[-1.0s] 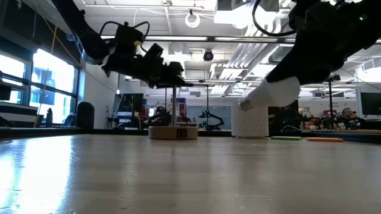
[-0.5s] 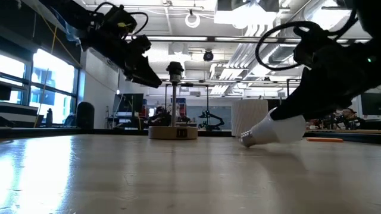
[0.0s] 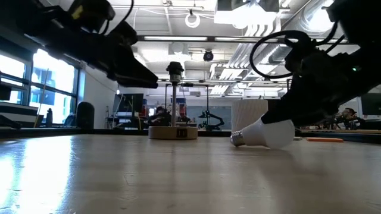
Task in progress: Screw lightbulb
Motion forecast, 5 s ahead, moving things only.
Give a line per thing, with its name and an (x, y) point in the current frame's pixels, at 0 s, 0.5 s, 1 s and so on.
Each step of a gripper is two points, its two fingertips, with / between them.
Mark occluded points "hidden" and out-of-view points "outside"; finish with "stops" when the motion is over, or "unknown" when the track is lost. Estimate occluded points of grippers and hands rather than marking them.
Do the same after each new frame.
white light bulb: (267, 133) (259, 130) (259, 130) (247, 130) (233, 130) (240, 130) (257, 130) (259, 130) (253, 130) (239, 130) (246, 130)
robot's left gripper: (158, 86)/(157, 82) (160, 72)/(159, 65) outside outside (136, 20)/(137, 9) (108, 43)/(107, 34) (98, 49)/(98, 40) (97, 54)/(96, 46) (97, 64)/(97, 58) (97, 64)/(97, 59) (99, 56)/(98, 49)
robot's right gripper: (262, 126)/(266, 131) (227, 79)/(236, 86) outside/(245, 2) outside outside (309, 12)/(292, 29) (316, 44)/(306, 56) (312, 45)/(300, 57) (307, 52)/(297, 63) (302, 62)/(294, 73) (304, 52)/(295, 64)

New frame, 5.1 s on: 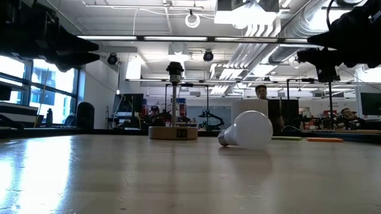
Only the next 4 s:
white light bulb: (248, 130) (258, 130) (257, 130) (247, 130) (242, 130) (251, 130) (256, 130) (252, 130) (247, 130)
robot's left gripper: (99, 57)/(98, 49) (100, 59)/(100, 52) (100, 60)/(101, 53) (94, 52)/(78, 39) (93, 51)/(76, 38) (93, 51)/(76, 38) (93, 51)/(76, 38) (91, 51)/(72, 37) (84, 56)/(59, 43)

